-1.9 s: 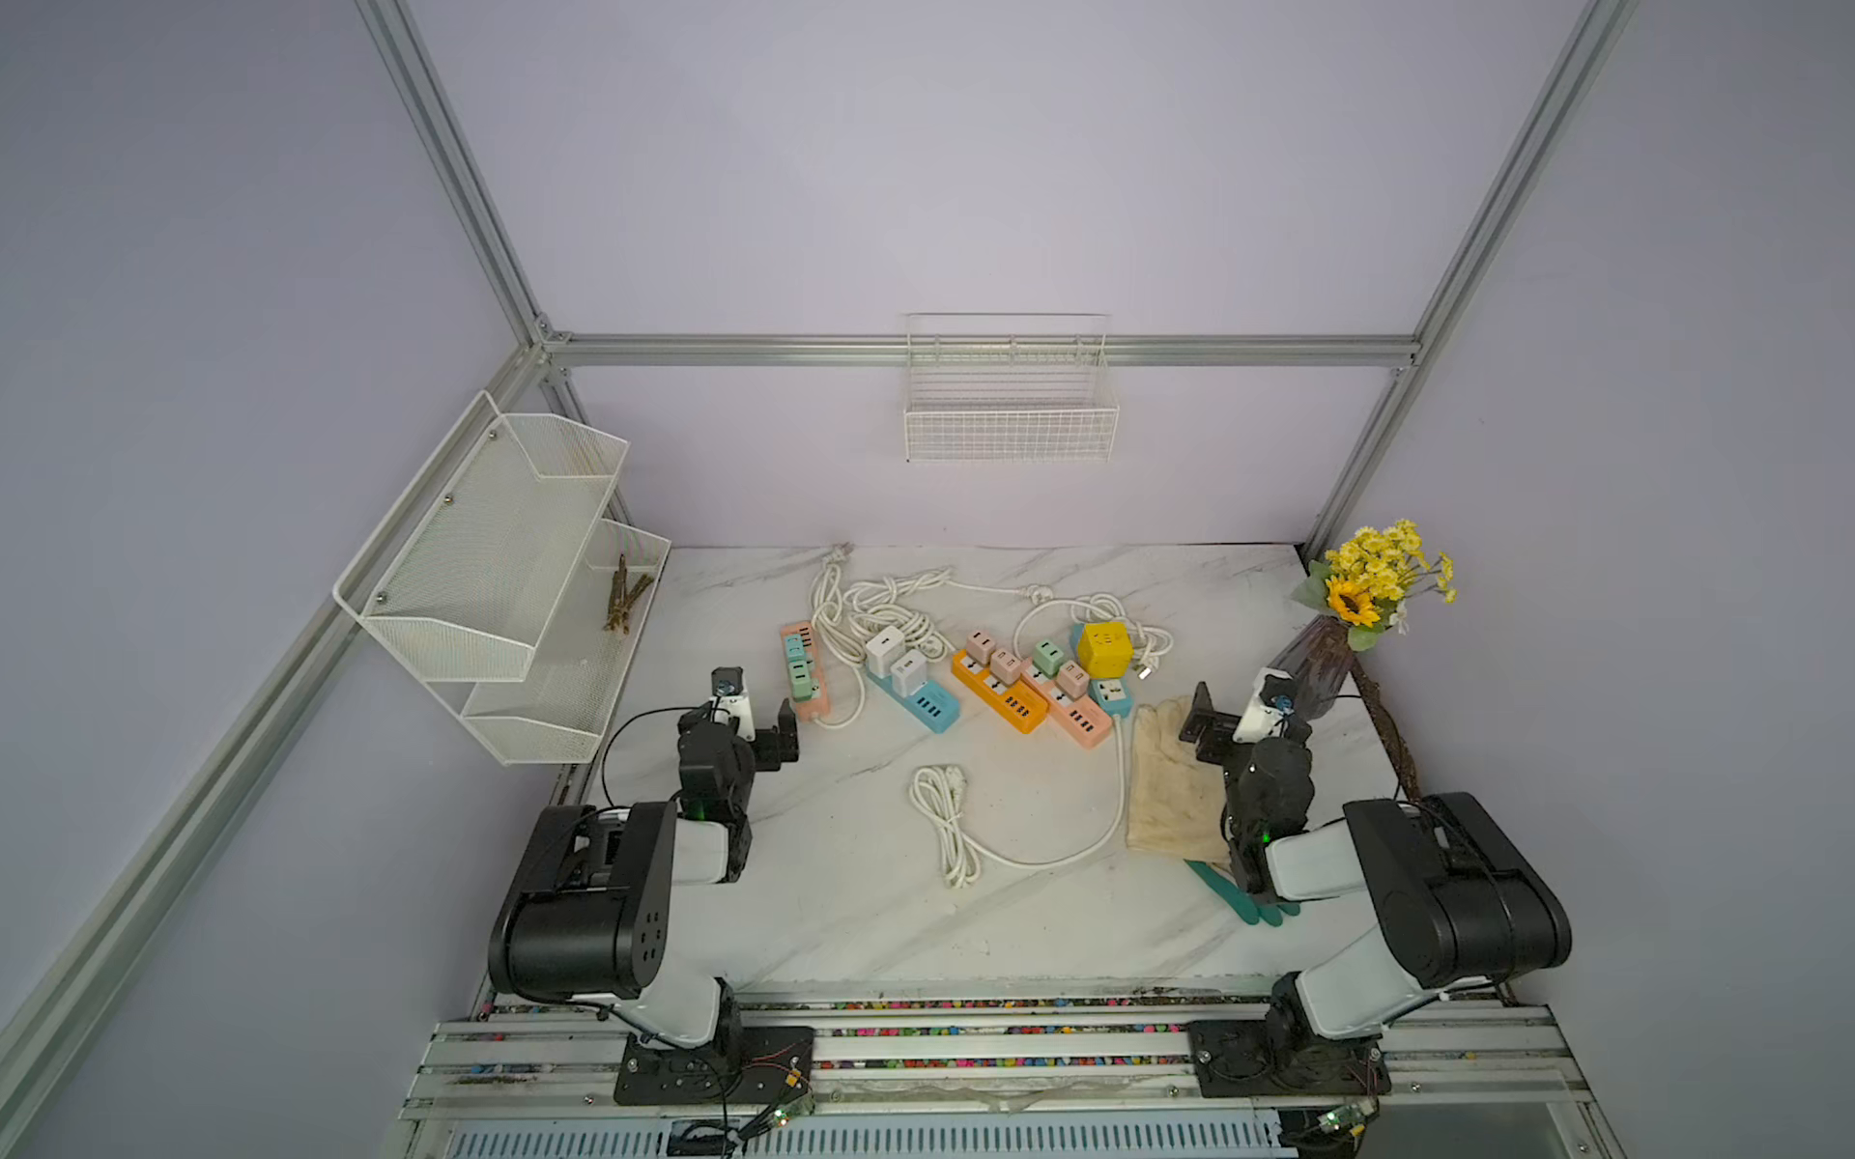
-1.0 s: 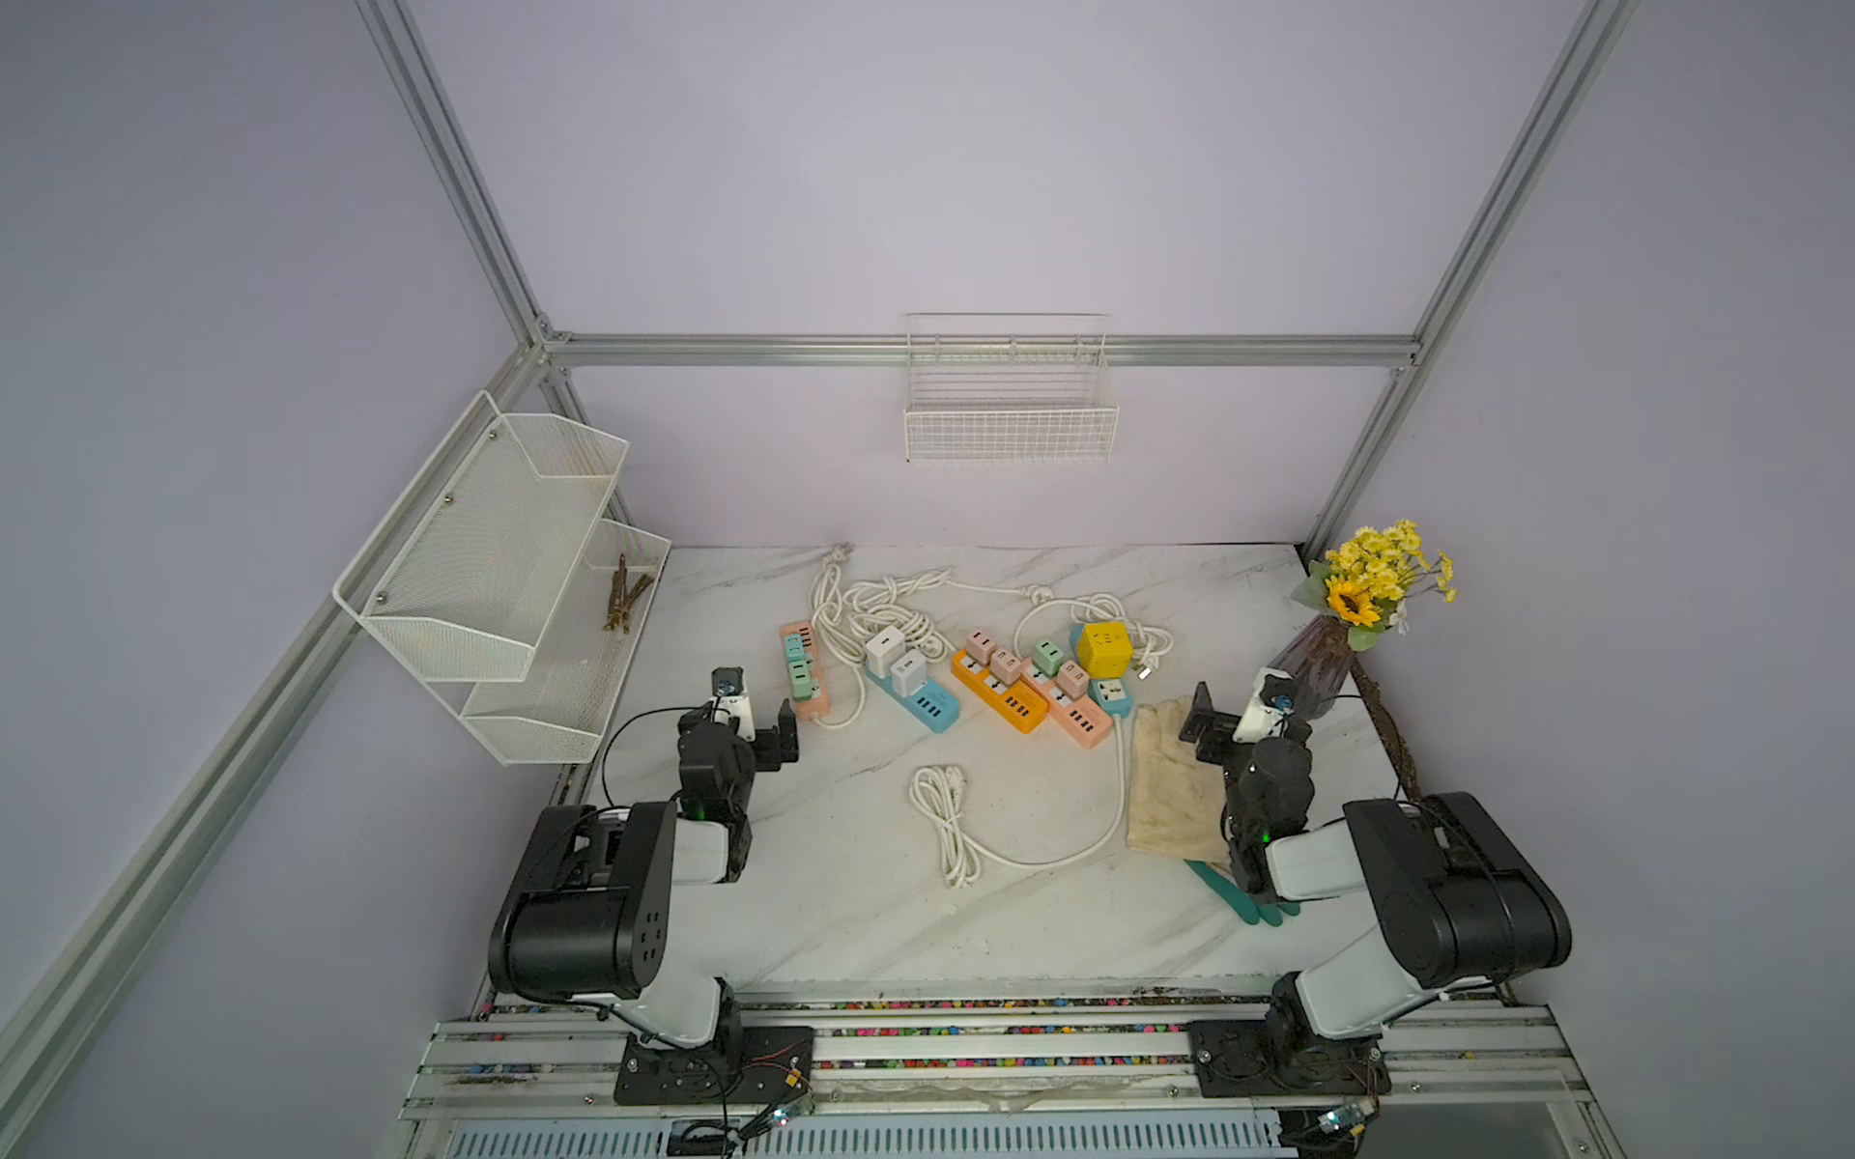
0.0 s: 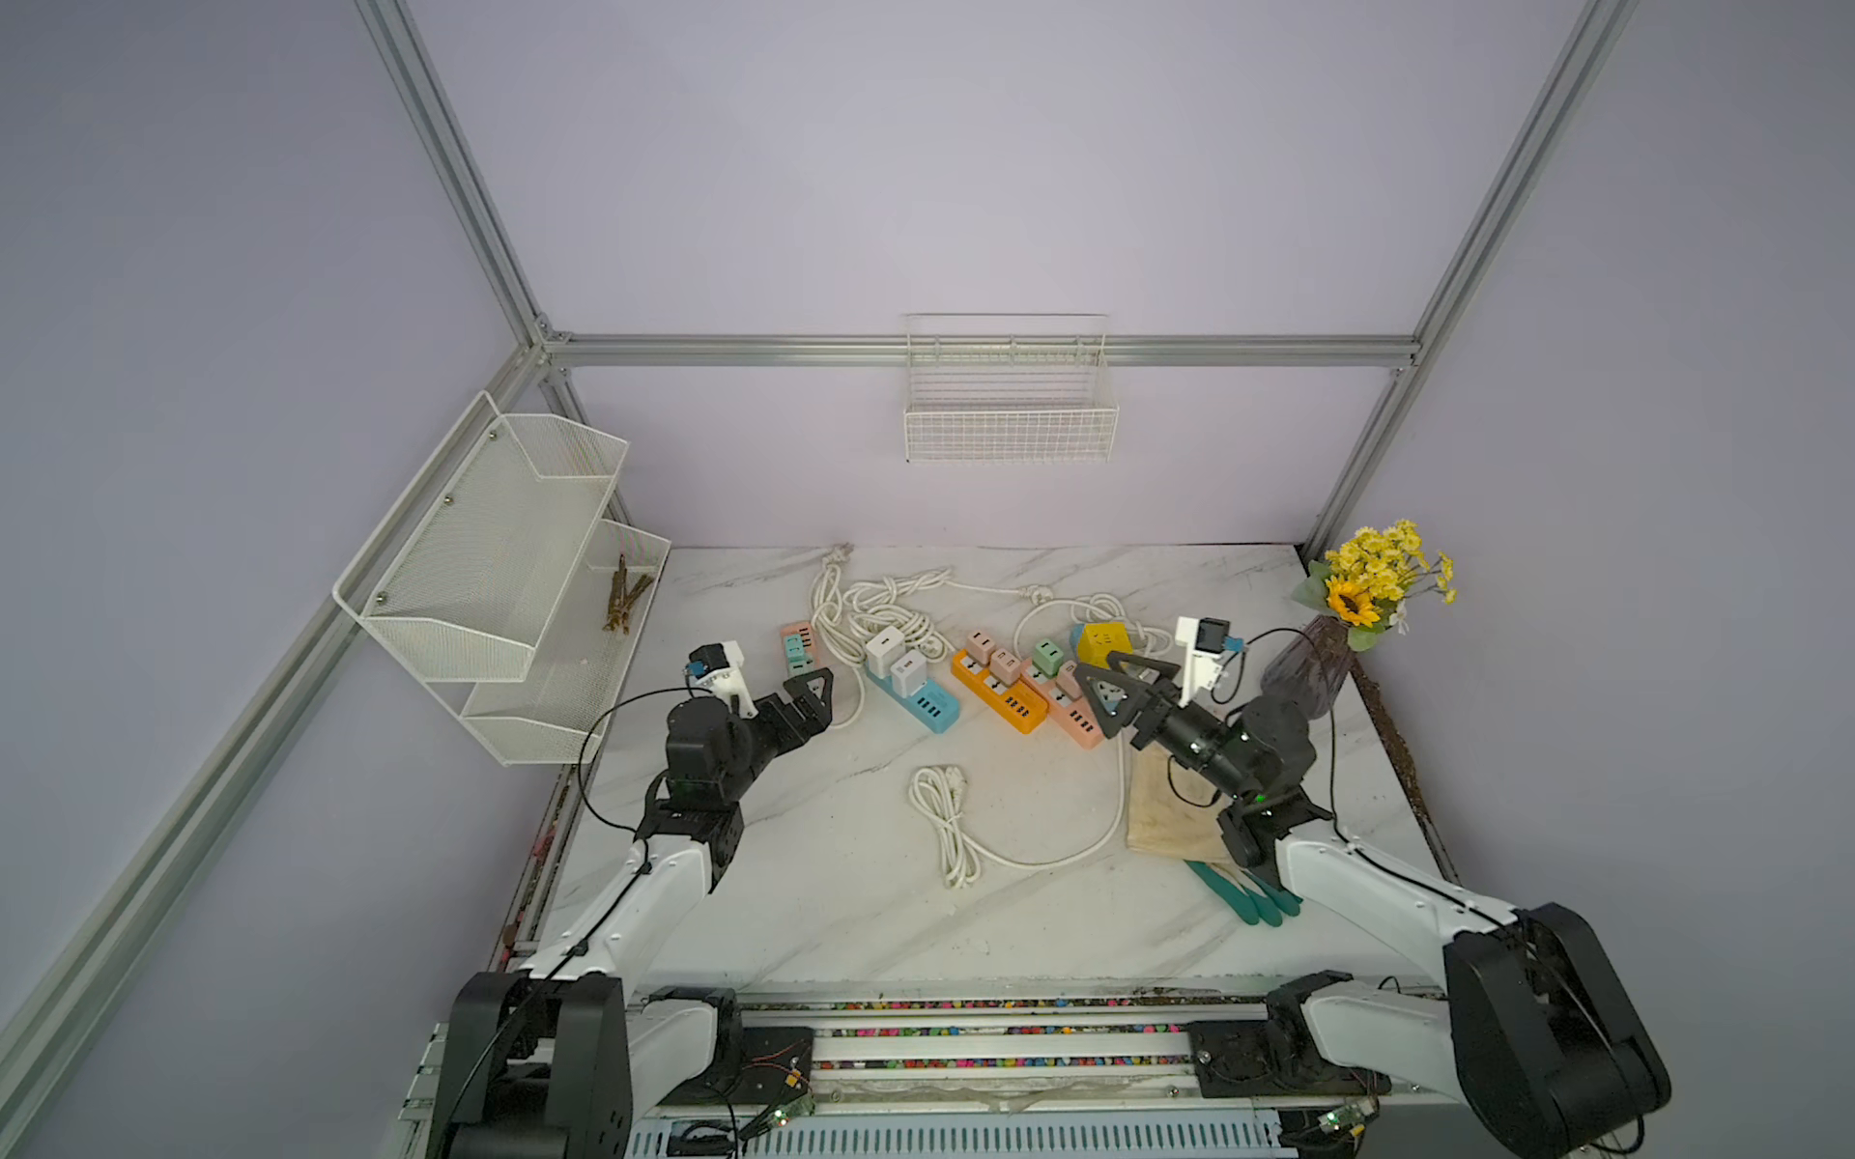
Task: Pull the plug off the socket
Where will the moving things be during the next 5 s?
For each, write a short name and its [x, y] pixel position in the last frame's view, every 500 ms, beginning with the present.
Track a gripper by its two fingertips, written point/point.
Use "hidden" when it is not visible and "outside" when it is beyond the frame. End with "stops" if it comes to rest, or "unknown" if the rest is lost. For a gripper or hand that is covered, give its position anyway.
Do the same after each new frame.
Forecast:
blue power strip: [913, 690] [913, 690] [913, 690] [921, 703] [941, 736] [960, 769] [968, 784] stops
white charger plug: [907, 672] [907, 672] [907, 672] [916, 685] [936, 717] [957, 749] [965, 762] hidden hidden hidden hidden
white charger plug: [884, 649] [884, 649] [884, 649] [892, 662] [912, 694] [931, 726] stops
orange power strip: [1000, 690] [1000, 690] hidden hidden hidden [1049, 739] hidden hidden hidden hidden hidden
pink charger plug: [983, 649] hidden hidden hidden hidden [1038, 695] hidden hidden hidden hidden hidden
robot's left gripper: [781, 697]/[831, 673] [792, 749]/[847, 725] [779, 739]/[834, 715] [779, 738]/[834, 714] [780, 739]/[833, 714] [814, 747]/[861, 723] [846, 743]/[890, 722] [850, 747]/[893, 725] [865, 765]/[907, 741] [897, 753]/[937, 732] [915, 755]/[945, 735]
robot's right gripper: [1075, 671]/[1105, 657] [915, 718]/[966, 683] [904, 718]/[955, 681] [908, 715]/[944, 689] [938, 771]/[966, 749] [973, 824]/[1009, 795] [957, 767]/[1005, 725] [941, 778]/[985, 742] [942, 774]/[976, 747] stops

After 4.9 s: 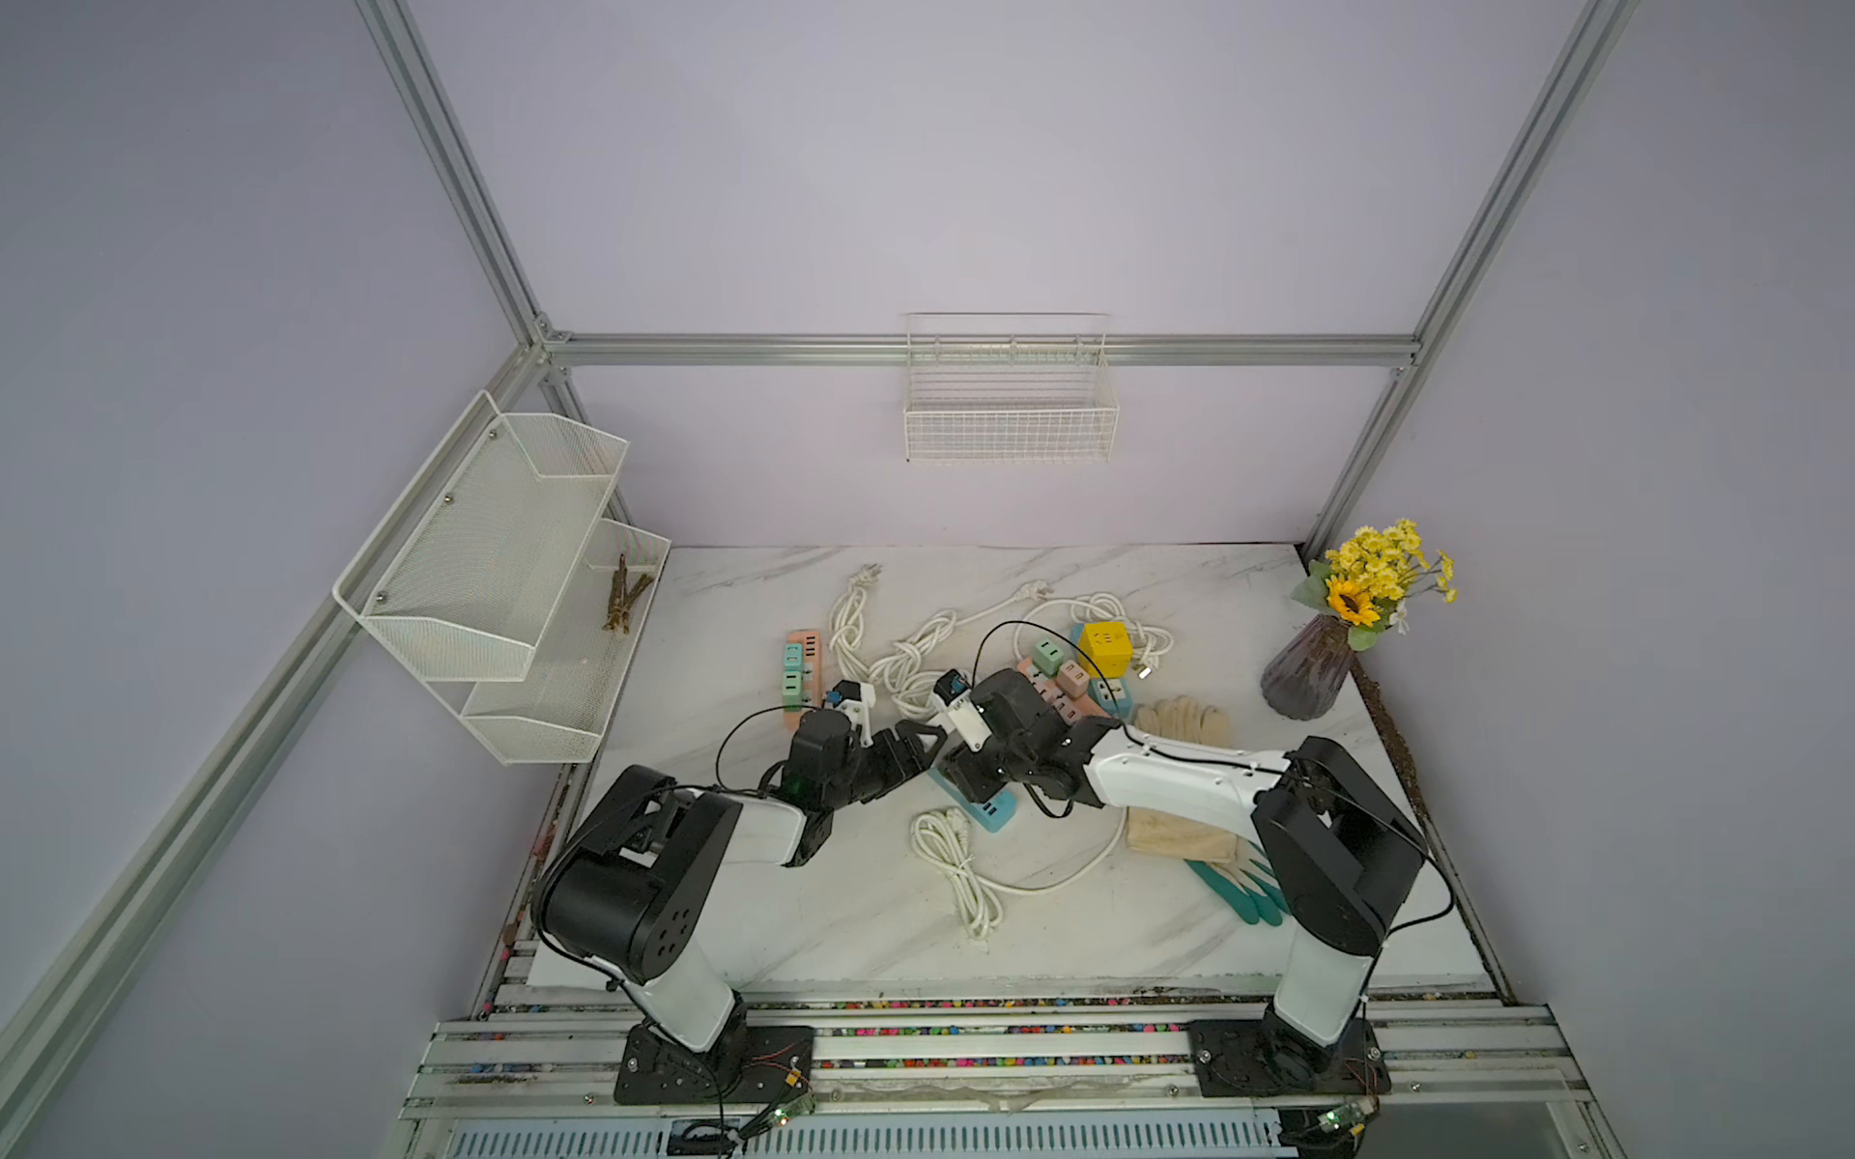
white charger plug: hidden hidden hidden [962, 774] [927, 806] [849, 878] stops
robot's left gripper: [914, 757]/[945, 736] [919, 750]/[947, 731] [920, 748]/[947, 728] [904, 747]/[939, 732] [801, 731]/[861, 724] [751, 756]/[813, 727] [739, 765]/[799, 730] [752, 765]/[812, 732] [823, 738]/[878, 724] [862, 728]/[912, 724] [869, 730]/[921, 725]
robot's right gripper: [940, 770]/[969, 747] [943, 767]/[972, 745] [948, 758]/[979, 738] [967, 765]/[995, 743] [927, 797]/[936, 775] [834, 879]/[850, 857] [821, 908]/[845, 880] [848, 886]/[877, 840] [963, 781]/[1008, 745] [976, 738]/[1015, 729] [961, 760]/[997, 758]

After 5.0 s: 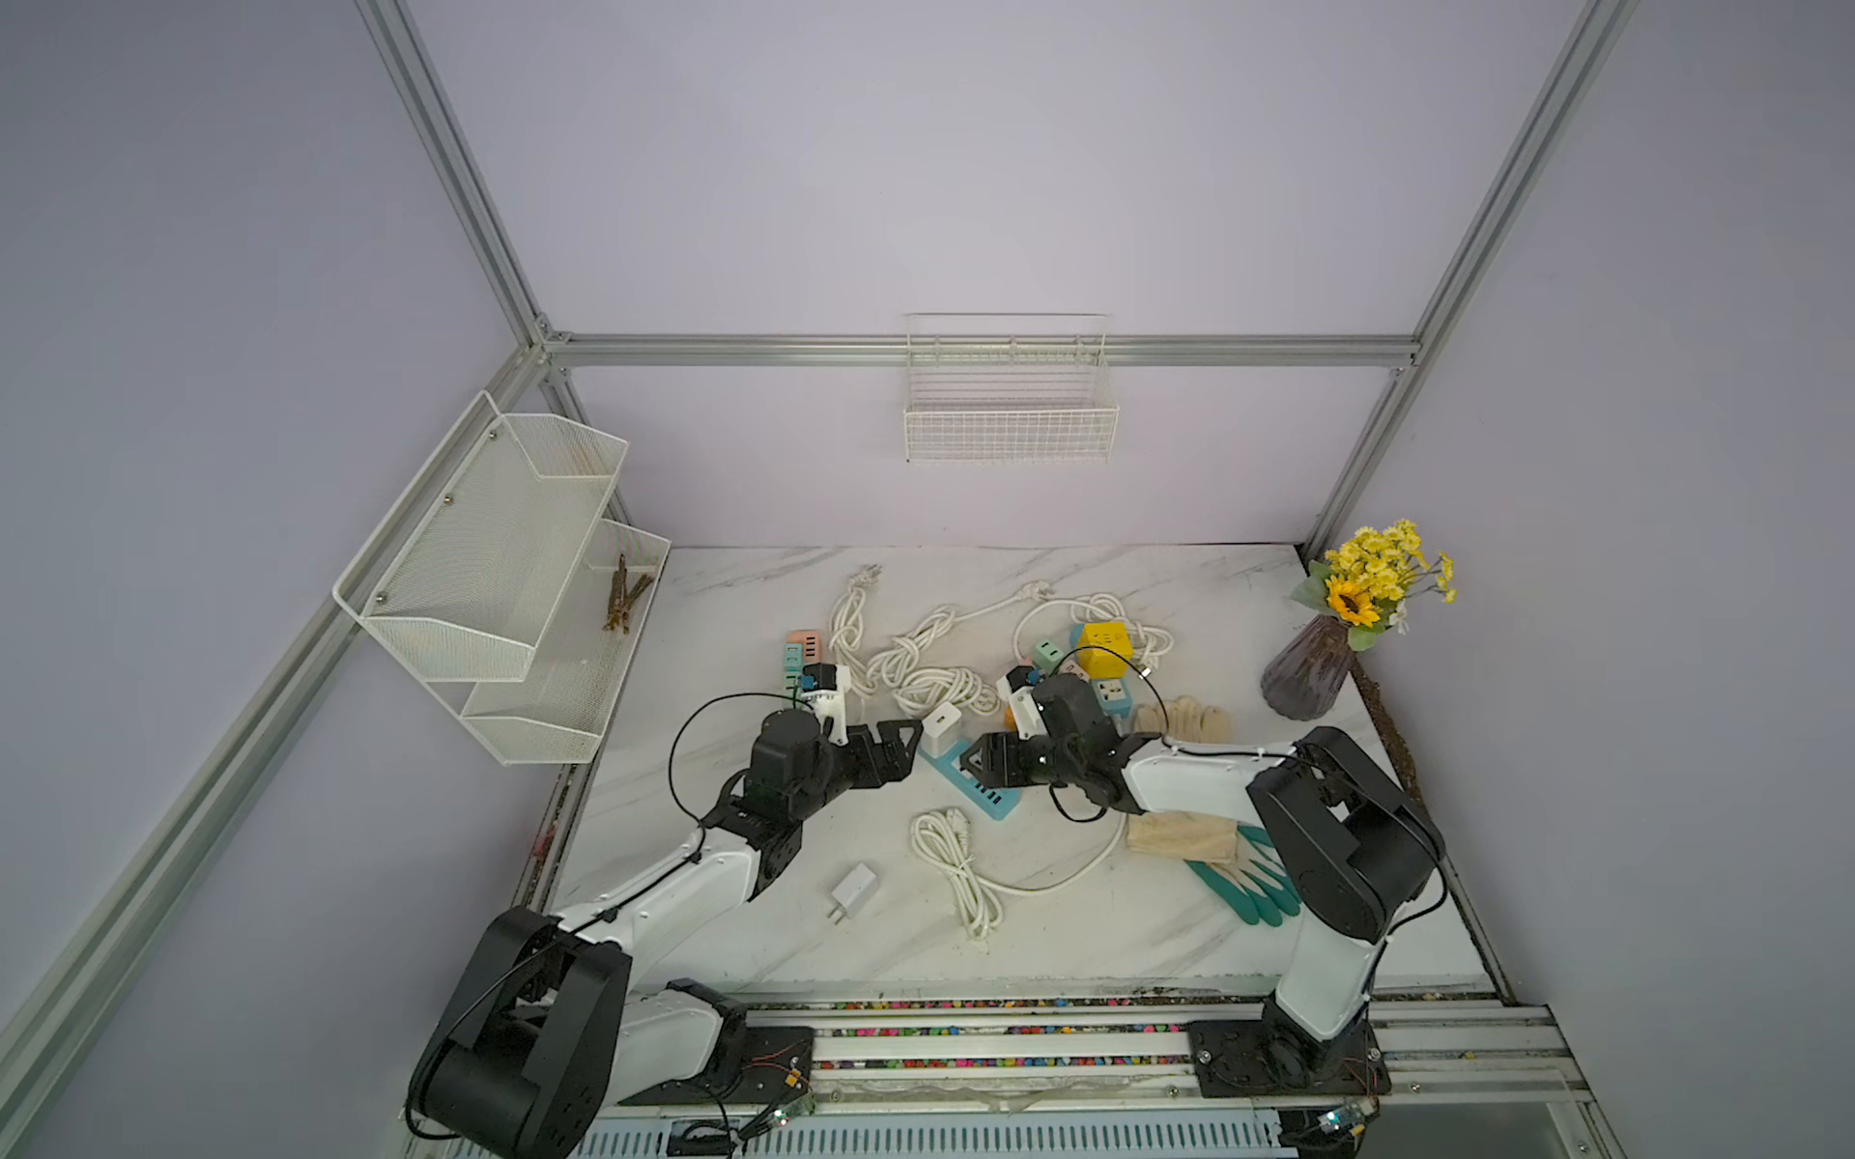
robot's left gripper: [869, 730]/[921, 725] [887, 722]/[942, 730] [905, 724]/[955, 743] [920, 722]/[948, 735] [918, 731]/[940, 743] [914, 739]/[934, 752] [900, 747]/[922, 754] [914, 724]/[936, 734] [902, 725]/[925, 734] [870, 759]/[896, 766] [818, 827]/[846, 829]
robot's right gripper: [961, 760]/[997, 758] [964, 770]/[990, 768] [960, 771]/[983, 769] [954, 770]/[976, 768] [953, 765]/[972, 763] [948, 768]/[966, 766] [943, 769]/[961, 766] [942, 769]/[960, 766] [940, 770]/[960, 767] [953, 783]/[981, 772] [970, 751]/[997, 736]

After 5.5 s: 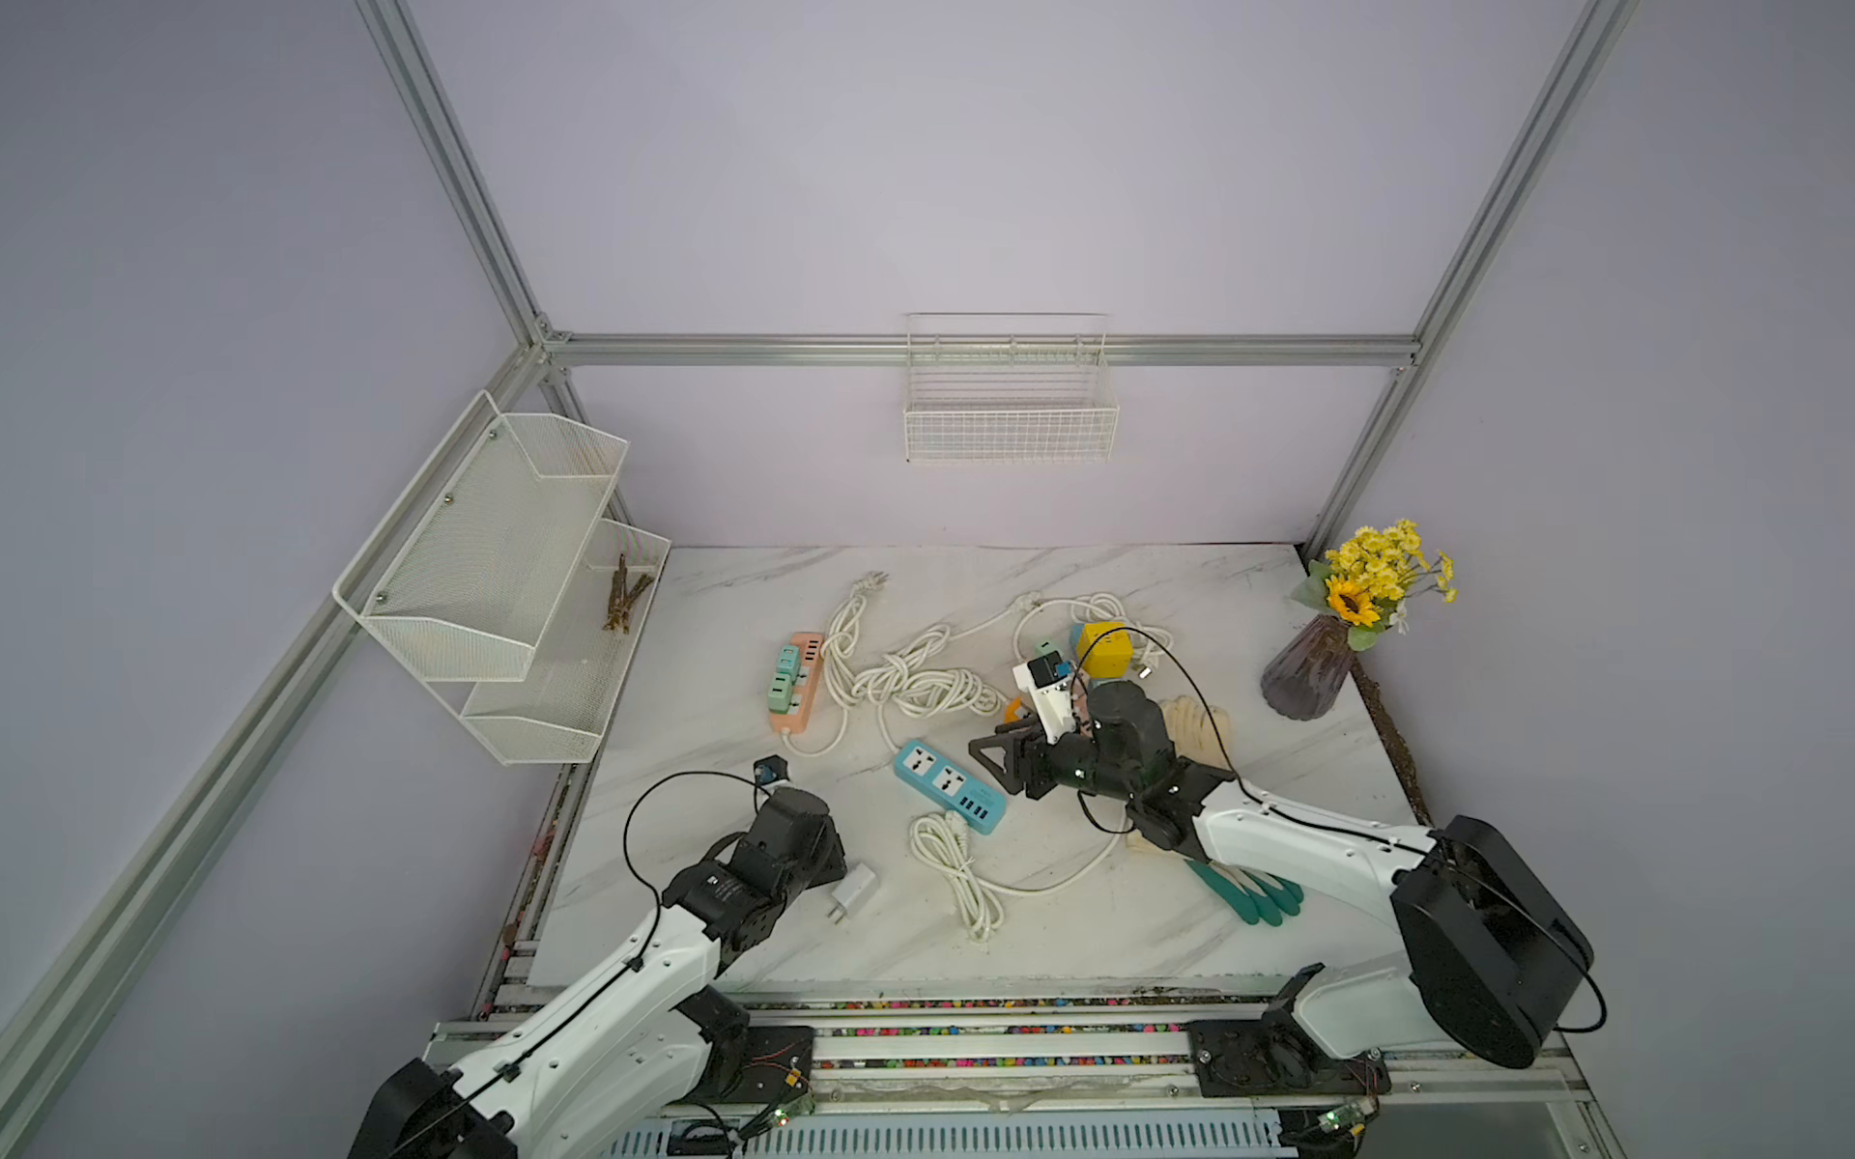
pink charger plug: hidden hidden hidden [1061, 716] [1061, 716] hidden hidden hidden [1061, 753] hidden hidden
robot's left gripper: [809, 841]/[834, 833] [802, 851]/[840, 817] [809, 809]/[847, 785] [949, 756]/[987, 761] [947, 762]/[992, 772] [928, 749]/[977, 757] [927, 750]/[975, 757] [936, 760]/[982, 766] [1012, 770]/[1033, 762] [1026, 773]/[1051, 759] [1028, 777]/[1048, 766]
robot's right gripper: [969, 749]/[996, 733] [969, 750]/[996, 734] [989, 745]/[1018, 730] [1055, 712]/[1087, 698] [1058, 699]/[1096, 682] [1043, 707]/[1074, 685] [1051, 720]/[1077, 701] [1050, 730]/[1066, 719] [1058, 759]/[1076, 750] stops

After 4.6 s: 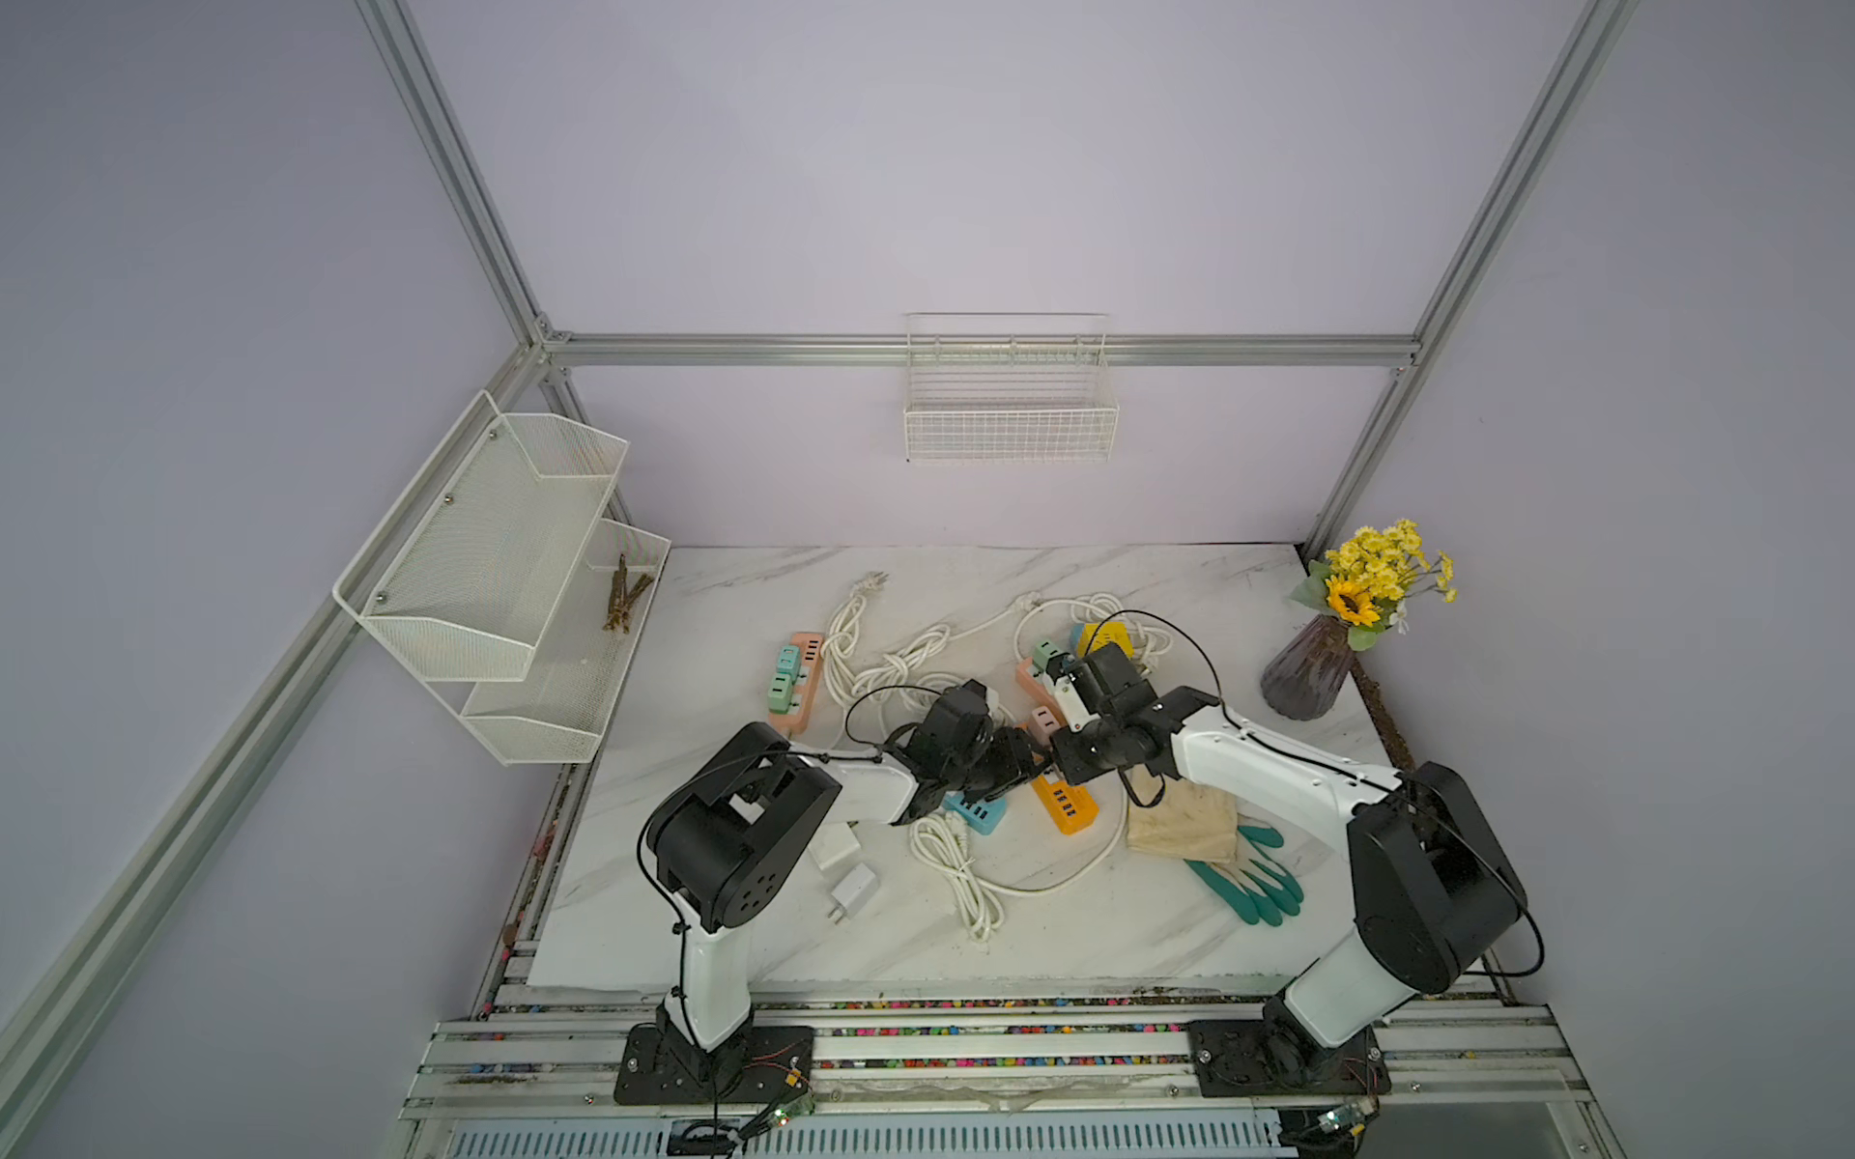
pink charger plug: hidden hidden hidden hidden hidden hidden [1070, 721] [1035, 733] [947, 799] [902, 872] [889, 905]
robot's left gripper: [1029, 774]/[1053, 760] [1028, 778]/[1044, 768] [1028, 777]/[1041, 770] [1029, 774]/[1041, 767] [1032, 772]/[1044, 766] [1033, 772]/[1045, 765] [996, 774]/[1015, 768] [909, 706]/[950, 709] [800, 725]/[869, 713] [777, 726]/[843, 701] [779, 729]/[844, 703]
robot's right gripper: [1055, 758]/[1074, 751] [1051, 760]/[1070, 752] [1043, 760]/[1062, 750] [1049, 757]/[1068, 748] [1055, 757]/[1075, 750] [1054, 749]/[1074, 743] [1068, 729]/[1088, 723] [1045, 729]/[1055, 722] [947, 797]/[952, 786] [903, 877]/[913, 864] [884, 909]/[900, 885]

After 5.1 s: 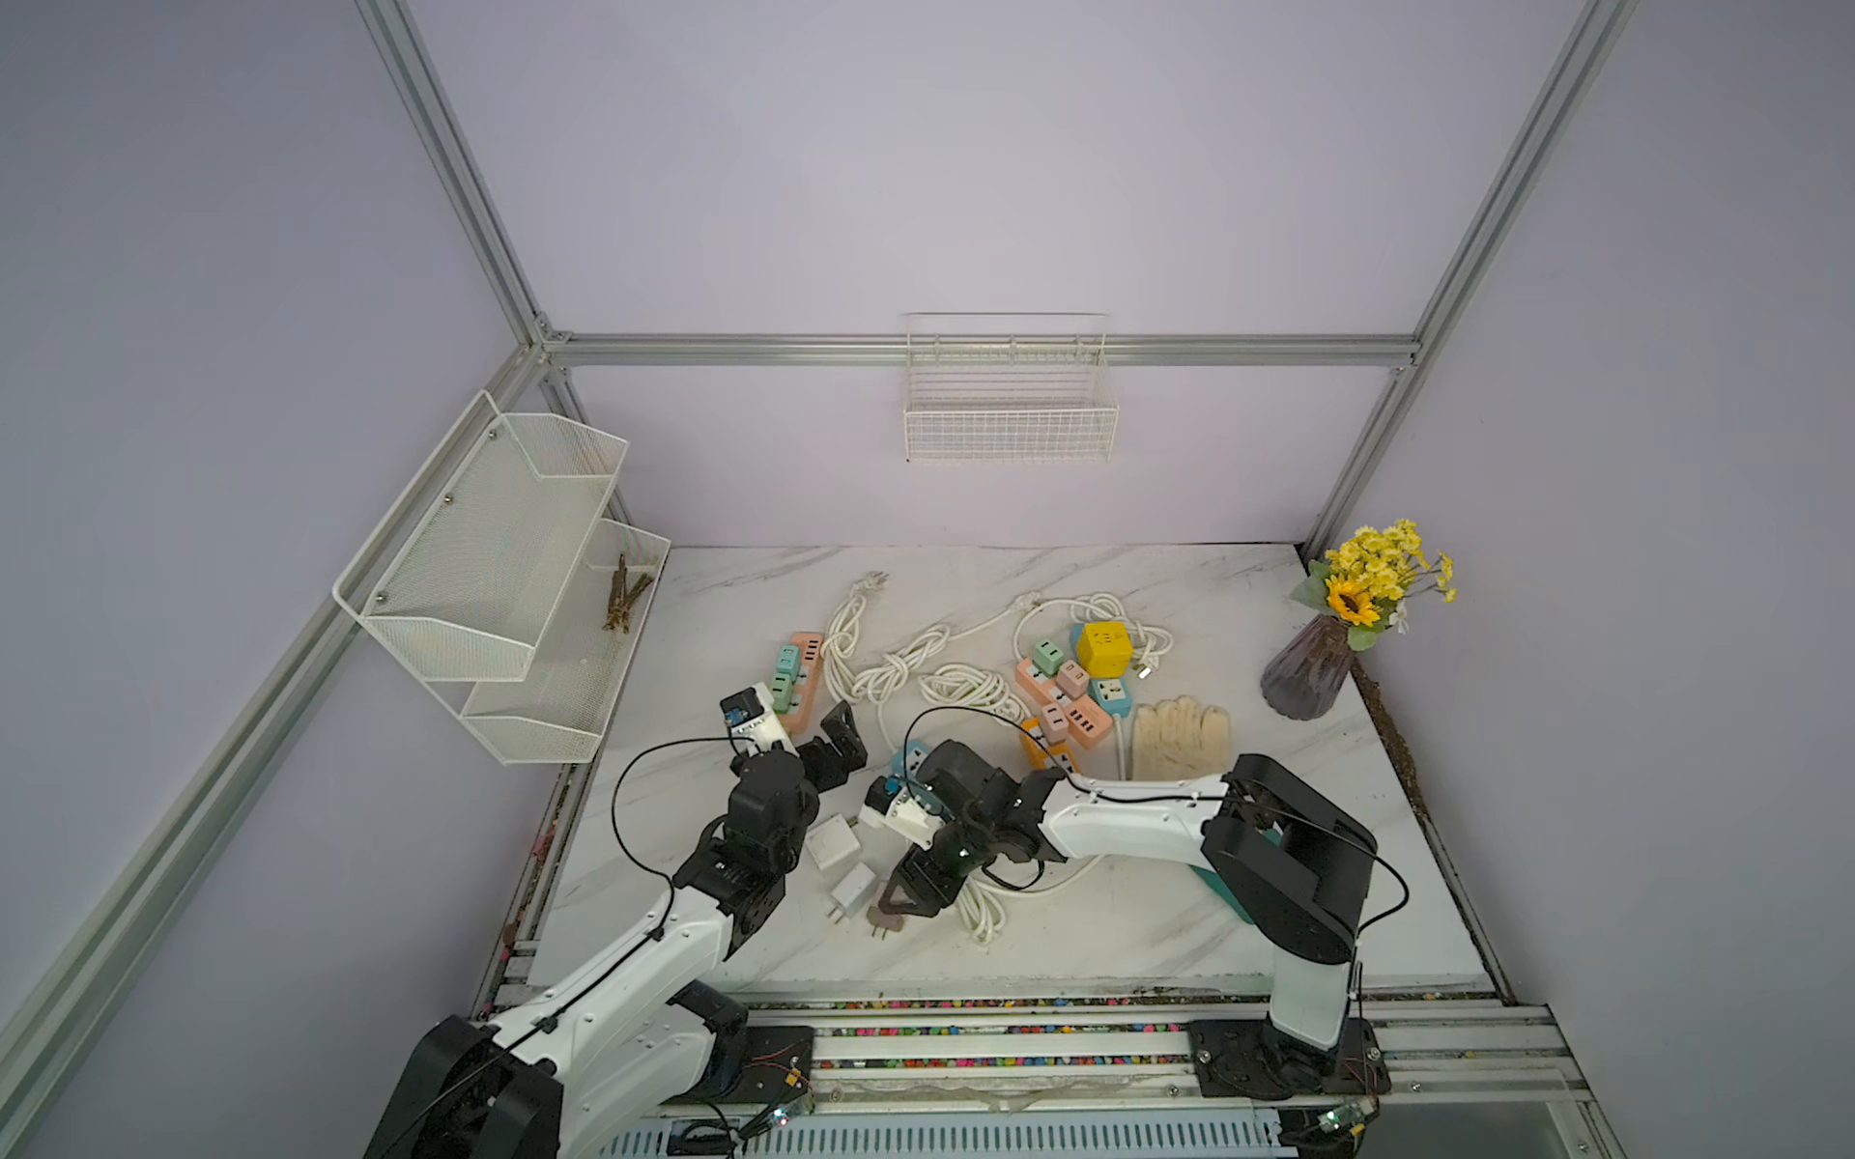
robot's left gripper: [781, 730]/[846, 704] [822, 727]/[883, 711] [911, 718]/[958, 719] [946, 747]/[983, 737] [978, 749]/[1010, 740] [1019, 755]/[1037, 748] [1023, 764]/[1043, 755] [1032, 761]/[1048, 754] stops
robot's right gripper: [883, 909]/[901, 881] [926, 842]/[948, 806] [1046, 728]/[1079, 722] [1038, 713]/[1074, 712] [1051, 724]/[1073, 720] [1053, 737]/[1074, 733] [1049, 739]/[1070, 735] [1048, 738]/[1069, 735] [1056, 739]/[1077, 736] stops

